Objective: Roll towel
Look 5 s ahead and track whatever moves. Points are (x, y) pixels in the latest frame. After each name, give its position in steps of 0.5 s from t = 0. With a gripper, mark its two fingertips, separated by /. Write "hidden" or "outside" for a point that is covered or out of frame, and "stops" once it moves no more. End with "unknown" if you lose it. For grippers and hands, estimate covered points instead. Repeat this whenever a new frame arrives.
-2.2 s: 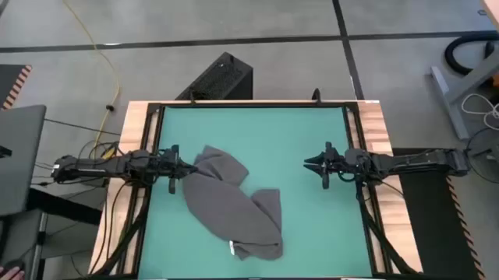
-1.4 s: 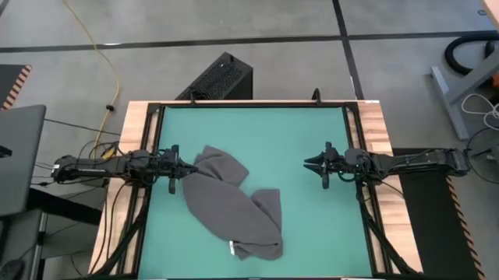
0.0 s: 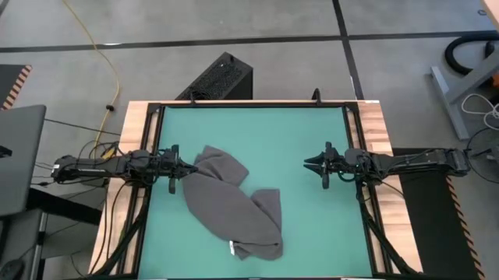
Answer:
robot's left gripper: (198, 170)/(198, 170) (197, 159)/(197, 159) (212, 189)/(212, 189) (226, 230)/(226, 230) (236, 245)/(235, 247) (241, 241)/(236, 250) (244, 244)/(243, 245) (241, 248)/(239, 252) (242, 243)/(238, 253) (240, 248)/(240, 248) (234, 227)/(234, 227)
robot's right gripper: (302, 166)/(303, 162) (302, 166)/(303, 162) (302, 162)/(302, 158) (302, 171)/(302, 167) (304, 188)/(304, 184) (301, 197)/(301, 193) (299, 196)/(299, 192) (299, 196)/(299, 192) (299, 196)/(299, 192) (299, 196)/(299, 191) (292, 197)/(292, 191)

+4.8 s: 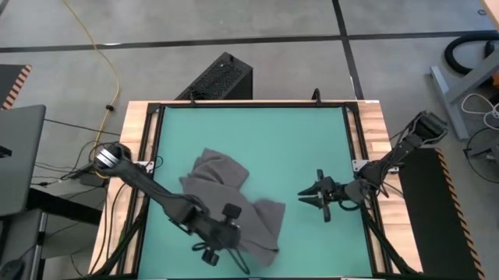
gray towel: (232, 205) (228, 198) (228, 198) (229, 198) (237, 191) (249, 172) (252, 169) (247, 177) (242, 178) (238, 178) (234, 179)
robot's left gripper: (238, 241)/(238, 241) (225, 210)/(225, 210) (222, 206)/(222, 206) (218, 209)/(218, 209) (209, 197)/(209, 197) (190, 182)/(190, 182) (182, 203)/(182, 203) (151, 172)/(151, 172) (175, 133)/(175, 133) (178, 121)/(178, 121) (174, 135)/(174, 135)
robot's right gripper: (298, 200)/(298, 194) (282, 211)/(280, 203) (275, 238)/(271, 226) (279, 228)/(279, 228) (288, 191)/(288, 191) (317, 127)/(317, 127) (334, 104)/(334, 104) (341, 91)/(341, 91) (304, 84)/(304, 84) (261, 82)/(262, 81) (258, 104)/(262, 97)

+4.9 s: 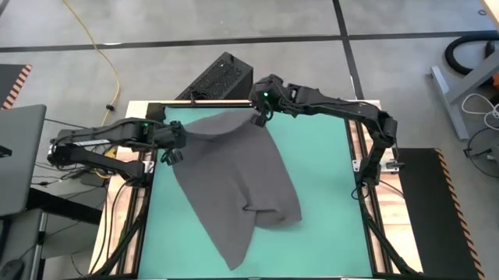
gray towel: (234, 179) (234, 178) (234, 178) (240, 175) (245, 173) (246, 173) (247, 173) (253, 172) (257, 172) stops
robot's left gripper: (177, 134)/(177, 134) (171, 141)/(171, 141) (174, 144)/(174, 144) (173, 143)/(173, 144) (172, 145)/(172, 145) (170, 151)/(170, 151) (169, 156)/(169, 156) (165, 158)/(165, 158) (165, 159)/(166, 159) (169, 159)/(169, 159) (170, 160)/(170, 160)
robot's right gripper: (254, 101)/(256, 97) (267, 173)/(268, 163) (282, 204)/(283, 197) (299, 171)/(300, 168) (299, 134)/(299, 131) (288, 185)/(289, 182) (287, 198)/(288, 196) (316, 188)/(317, 185) (298, 198)/(299, 196) (295, 248)/(295, 244) (293, 262)/(290, 250)

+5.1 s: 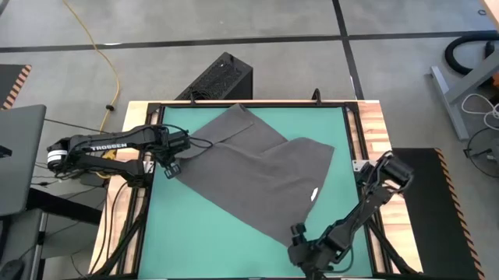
gray towel: (257, 172) (257, 172) (267, 187) (258, 174) (261, 173) (264, 204) (262, 198) (264, 190) (268, 155) (246, 92) (250, 165)
robot's left gripper: (170, 160)/(170, 160) (170, 161)/(170, 161) (192, 175)/(192, 175) (163, 130)/(163, 130) (164, 159)/(164, 159) (157, 169)/(157, 169) (163, 150)/(163, 150) (185, 149)/(185, 149) (180, 98)/(180, 98) (151, 70)/(151, 70) (170, 153)/(170, 153)
robot's right gripper: (292, 260)/(289, 249) (295, 251)/(294, 245) (312, 260)/(312, 259) (319, 193)/(319, 192) (324, 242)/(324, 241) (331, 278)/(331, 278) (331, 247)/(331, 246) (330, 227)/(330, 226) (321, 150)/(322, 149) (342, 108)/(342, 107) (326, 224)/(325, 223)

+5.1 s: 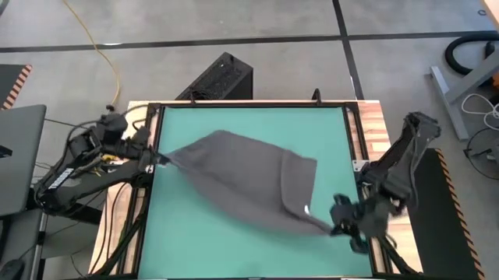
gray towel: (250, 180) (263, 190) (254, 162) (251, 129) (260, 161) (267, 197) (265, 196) (261, 185) (259, 182) stops
robot's left gripper: (170, 159)/(170, 159) (171, 177)/(171, 177) (168, 107)/(168, 107) (183, 76)/(183, 76) (176, 153)/(176, 153) (173, 196)/(173, 196) (173, 175)/(173, 175) (164, 150)/(164, 150) (171, 145)/(171, 145) (177, 140)/(177, 140) (187, 132)/(187, 132)
robot's right gripper: (331, 237)/(330, 236) (340, 263)/(340, 263) (323, 161)/(324, 160) (347, 118)/(347, 116) (332, 219)/(331, 218) (343, 265)/(343, 264) (340, 245)/(340, 244) (338, 227)/(338, 226) (335, 209)/(336, 208) (339, 193)/(340, 192) (340, 188)/(340, 187)

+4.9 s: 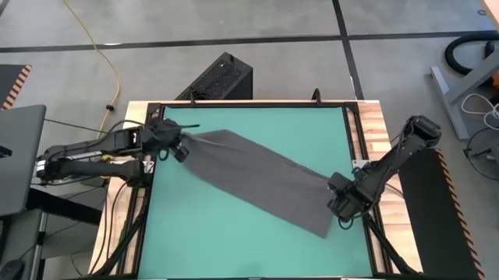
robot's left gripper: (185, 134)/(185, 134) (189, 130)/(189, 130) (189, 124)/(189, 124) (193, 125)/(193, 125) (195, 122)/(195, 122) (190, 119)/(194, 123) (181, 119)/(186, 124) (196, 159)/(199, 165) (199, 171)/(201, 177) (198, 185)/(199, 191) (213, 167)/(214, 175)
robot's right gripper: (340, 188)/(340, 188) (339, 186)/(340, 185) (341, 187)/(341, 186) (344, 187)/(344, 186) (345, 186)/(348, 183) (322, 200)/(328, 192) (300, 223)/(304, 215) (298, 227)/(300, 219) (300, 236)/(302, 227) stops

